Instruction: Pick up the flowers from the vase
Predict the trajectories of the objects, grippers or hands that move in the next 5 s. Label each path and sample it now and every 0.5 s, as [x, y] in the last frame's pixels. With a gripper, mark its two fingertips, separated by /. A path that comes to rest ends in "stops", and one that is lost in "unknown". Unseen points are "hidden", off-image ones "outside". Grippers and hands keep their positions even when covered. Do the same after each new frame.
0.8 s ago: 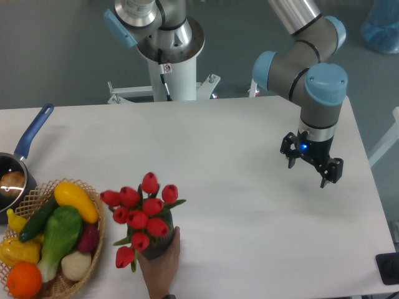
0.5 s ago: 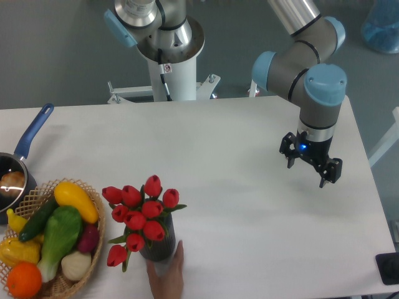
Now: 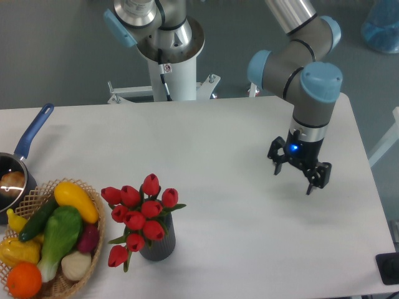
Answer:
red tulip bouquet: [142, 220] [142, 220] [142, 220] [142, 220] [142, 220] [137, 222] [134, 219] [139, 195] [142, 163] [157, 141] [219, 145]
gripper: [308, 191]/[278, 174] [254, 211]/[223, 189] [213, 210]/[182, 184] [182, 213]/[152, 185] [171, 228]/[143, 198] [146, 228]/[137, 217] [141, 218]/[141, 218] [146, 199]/[146, 199] [146, 165]/[146, 165] [151, 151]/[151, 151] [225, 147]/[225, 147]

